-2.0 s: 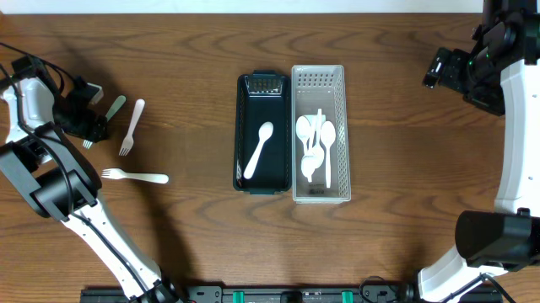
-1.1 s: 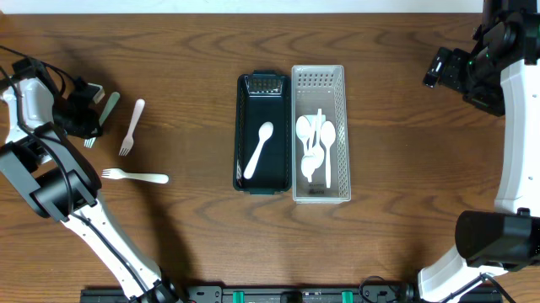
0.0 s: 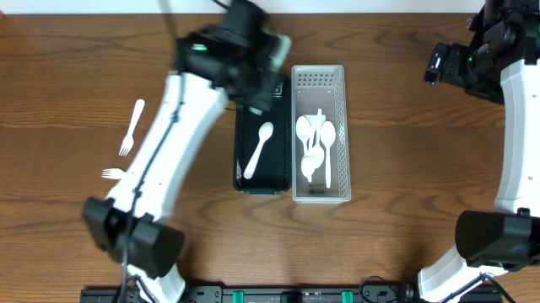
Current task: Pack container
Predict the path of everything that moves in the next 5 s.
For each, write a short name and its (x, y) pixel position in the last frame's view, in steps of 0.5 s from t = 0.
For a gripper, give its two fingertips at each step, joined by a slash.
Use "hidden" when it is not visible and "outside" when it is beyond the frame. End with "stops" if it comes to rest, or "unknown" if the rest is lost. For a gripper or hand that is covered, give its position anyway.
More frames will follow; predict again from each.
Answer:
mint green plastic fork: (271, 74) (268, 112) (267, 126) (277, 130) stops
white plastic fork: (132, 128) (132, 128) (132, 128) (132, 128) (132, 128) (132, 128) (132, 128) (132, 128) (147, 103) (180, 92) (233, 111)
robot's left gripper: (267, 90)/(275, 93) (267, 119)/(275, 121) (255, 120)/(272, 124) (118, 61)/(165, 65) (69, 111)/(110, 112) (106, 111)/(142, 117) (114, 122)/(147, 127) (124, 128)/(136, 130) (137, 129)/(140, 130) (201, 68)/(204, 70) (268, 108)/(271, 108)
robot's right gripper: (429, 76)/(477, 90) (428, 86)/(478, 96) (428, 87)/(478, 96) (433, 87)/(483, 96) (434, 81)/(484, 91) (434, 80)/(484, 91) (434, 79)/(484, 91) (434, 80)/(484, 92) (434, 81)/(484, 93) (434, 81)/(484, 93) (433, 85)/(484, 96)

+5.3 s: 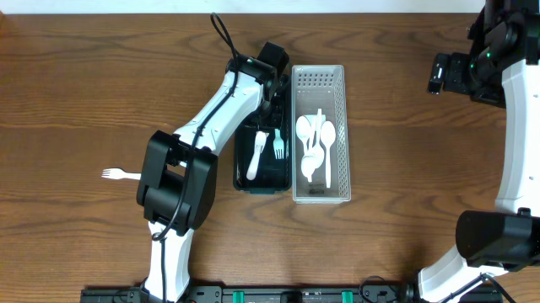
white plastic fork: (135, 176) (135, 176) (135, 176) (135, 176) (135, 176) (135, 176) (135, 176) (135, 176) (136, 173) (138, 166) (143, 167)
robot's left gripper: (267, 128)/(273, 129) (243, 108)/(276, 115) (92, 134)/(112, 89) (91, 176)/(93, 137) (103, 178)/(111, 143) (109, 179)/(117, 144) (110, 180)/(118, 145) (113, 181)/(119, 149) (117, 175)/(121, 155) (118, 165)/(119, 157) (119, 168)/(122, 161)

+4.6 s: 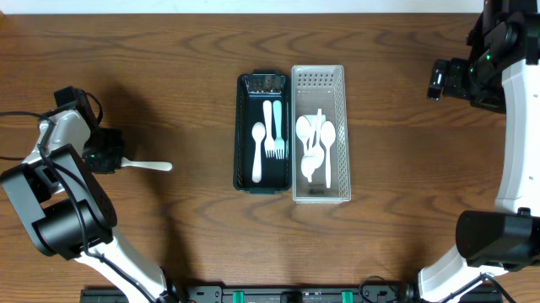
white plastic fork: (138, 164) (144, 167) (216, 125) (234, 140) (249, 151) stops
robot's left gripper: (117, 164)/(119, 157) (121, 156)/(125, 149) (214, 89)/(223, 88) (266, 112)/(274, 113) (252, 111)/(278, 120) (158, 35)/(210, 40) (104, 13)/(155, 7) (113, 53)/(162, 47) (116, 117)/(164, 109) (93, 124)/(147, 113) (104, 137)/(156, 127)
robot's right gripper: (433, 94)/(483, 105) (433, 93)/(483, 104) (433, 92)/(483, 103) (433, 93)/(483, 104) (433, 89)/(483, 100) (380, 15)/(431, 19) (362, 3)/(409, 4) (443, 50)/(489, 71) (432, 122)/(479, 138) (436, 123)/(484, 139) (429, 136)/(476, 150)

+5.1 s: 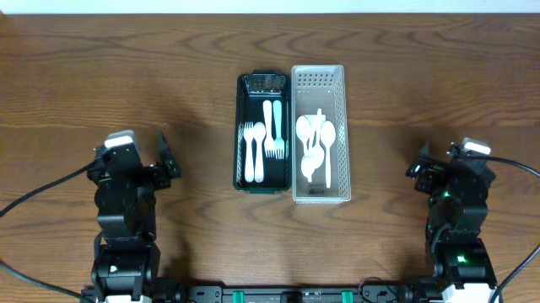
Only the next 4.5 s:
robot's left gripper: (109, 144)/(159, 135) (126, 185)/(172, 179) (128, 191)/(173, 185) (128, 192)/(173, 186) (128, 191)/(173, 186) (128, 192)/(173, 186) (127, 193)/(176, 189) (127, 170)/(176, 167) (135, 175)/(181, 173) (135, 175)/(181, 173)
robot's right gripper: (425, 144)/(472, 157) (415, 196)/(461, 206) (440, 159)/(491, 173) (403, 166)/(449, 170) (392, 169)/(437, 168) stops

